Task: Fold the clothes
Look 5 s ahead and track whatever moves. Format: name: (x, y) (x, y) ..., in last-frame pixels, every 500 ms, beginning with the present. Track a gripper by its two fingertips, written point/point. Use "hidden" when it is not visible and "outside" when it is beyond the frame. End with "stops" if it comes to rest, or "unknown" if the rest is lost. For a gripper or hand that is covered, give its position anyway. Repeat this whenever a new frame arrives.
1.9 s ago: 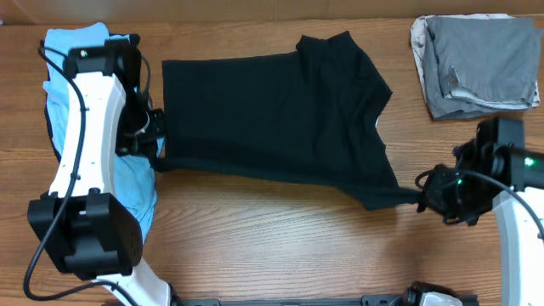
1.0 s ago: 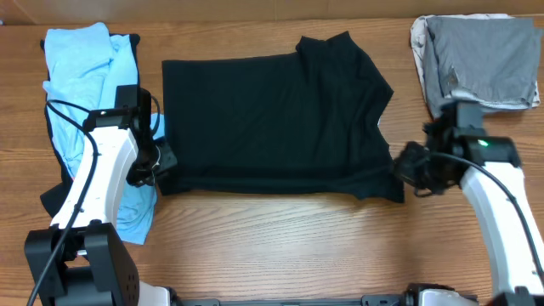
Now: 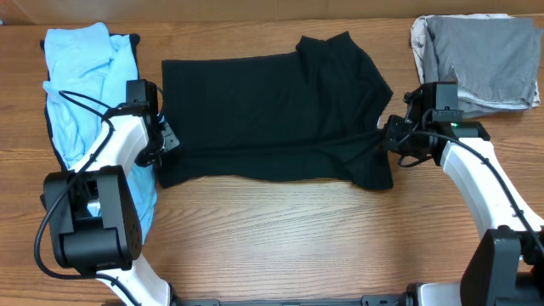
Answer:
robot's left gripper: (160, 153)/(160, 152) (145, 155)/(172, 142) (127, 85)/(163, 74) (132, 36)/(170, 30) (152, 54)/(184, 50) (166, 65)/(188, 64) (172, 73)/(172, 73) (171, 64)/(171, 64) (184, 66)/(184, 66) (184, 67)/(184, 67) (181, 71)/(181, 71)
robot's right gripper: (384, 138)/(384, 138) (373, 140)/(393, 146) (380, 78)/(408, 81) (371, 47)/(400, 47) (363, 52)/(389, 51) (367, 51)/(384, 50) (366, 21)/(376, 21) (336, 35)/(358, 34) (329, 46)/(349, 46) (345, 66)/(349, 66) (343, 95)/(357, 97)

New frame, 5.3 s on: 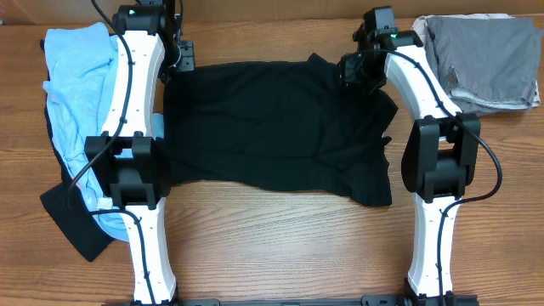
robot's left gripper: (179, 72)/(179, 72) (179, 72)/(179, 72) (179, 74)/(179, 74) (179, 75)/(179, 75) (178, 71)/(178, 71) (171, 71)/(171, 71) (171, 71)/(171, 71) (171, 70)/(171, 70) (171, 69)/(171, 69) (171, 68)/(171, 68) (167, 46)/(168, 45)
robot's right gripper: (342, 78)/(361, 80) (358, 61)/(377, 64) (359, 69)/(373, 72) (356, 63)/(357, 63) (356, 67)/(356, 67) (348, 92)/(348, 92) (322, 123)/(334, 124) (333, 98)/(352, 101) (328, 98)/(344, 101) (334, 97)/(334, 97) (378, 26)/(378, 26)

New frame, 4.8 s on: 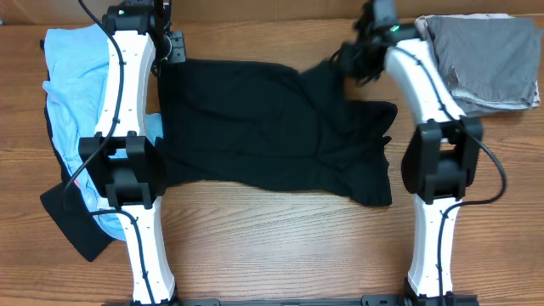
black t-shirt: (274, 128) (277, 112) (278, 120) (280, 136) stops
robot's left gripper: (170, 58)/(170, 58) (165, 39)/(166, 39) (160, 66)/(160, 66) (168, 99)/(168, 99) (152, 113)/(182, 114) (135, 87)/(175, 85) (122, 76)/(160, 71) (75, 79)/(132, 68) (111, 123)/(152, 107) (131, 140)/(141, 134) (137, 137)/(137, 137)
robot's right gripper: (349, 62)/(349, 62) (387, 35)/(387, 35) (388, 74)/(388, 75) (382, 108)/(383, 108) (371, 134)/(380, 136) (365, 94)/(395, 99) (360, 74)/(394, 71) (369, 112)/(405, 115) (347, 153)/(380, 158) stops

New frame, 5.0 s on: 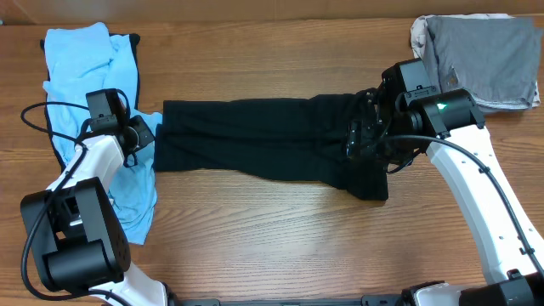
black t-shirt: (280, 139) (280, 139) (280, 139) (280, 139) (280, 139) (279, 140) (274, 142) (251, 139) (270, 141) (277, 142) (277, 142)
light blue shirt: (100, 132) (100, 132) (83, 136) stops
black garment: (88, 153) (88, 153) (71, 158) stops
robot's left gripper: (137, 137)/(137, 137) (137, 142)/(138, 142) (105, 149)/(108, 147) (122, 124)/(155, 112) (154, 124)/(188, 122) (158, 137)/(178, 135) (162, 139)/(162, 139) (142, 109)/(142, 109) (212, 107)/(213, 107) (240, 124)/(240, 124) (244, 132)/(265, 137)
robot's right gripper: (345, 151)/(378, 156) (345, 151)/(378, 156) (344, 151)/(378, 156) (344, 151)/(379, 156) (344, 151)/(379, 156) (343, 149)/(378, 153) (342, 141)/(375, 145) (341, 139)/(374, 143) (341, 139)/(374, 143) (341, 138)/(374, 142) (340, 134)/(373, 138)

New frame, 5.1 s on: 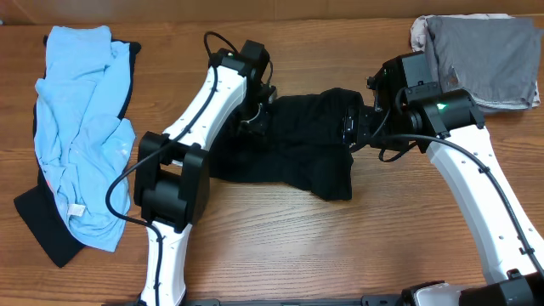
black t-shirt: (277, 142) (277, 142) (277, 142) (286, 142) (301, 143) (313, 143) (299, 145) (241, 150) stops
robot's left gripper: (250, 134)/(270, 139) (272, 133)/(292, 136) (241, 53)/(266, 54) (216, 61)/(244, 62) (213, 62)/(241, 63) (200, 56)/(229, 57) (178, 51)/(209, 50) (157, 49)/(189, 46) (153, 49)/(185, 47) (141, 45)/(177, 43) (95, 45)/(132, 36)
robot's right gripper: (340, 134)/(373, 138) (341, 123)/(374, 127) (327, 131)/(364, 135) (326, 141)/(357, 146) (333, 147)/(336, 147) (377, 145)/(378, 146) (311, 126)/(312, 126) (224, 144)/(257, 136) (253, 121)/(286, 118) (268, 136)/(285, 135) (251, 112)/(251, 112)

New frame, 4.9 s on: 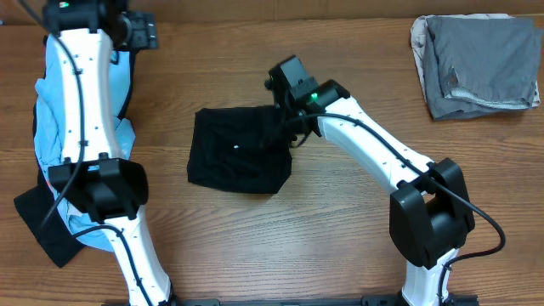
black t-shirt: (240, 150) (235, 148) (234, 148) (234, 149) (234, 150) (234, 150) (234, 150) (234, 150) (223, 152) (201, 164) (192, 169)
robot's left gripper: (107, 43)/(144, 37) (84, 47)/(119, 37) (86, 47)/(121, 37) (86, 50)/(122, 39) (87, 52)/(123, 42) (92, 52)/(127, 41) stops
robot's right gripper: (264, 125)/(265, 125) (192, 128)/(221, 117) (233, 164)/(265, 153) (239, 185)/(242, 183) (235, 194)/(238, 193) (225, 184)/(239, 178) (229, 166)/(244, 155) (235, 166)/(237, 164) (209, 161)/(209, 161) (167, 187)/(196, 157) (217, 170)/(217, 170)

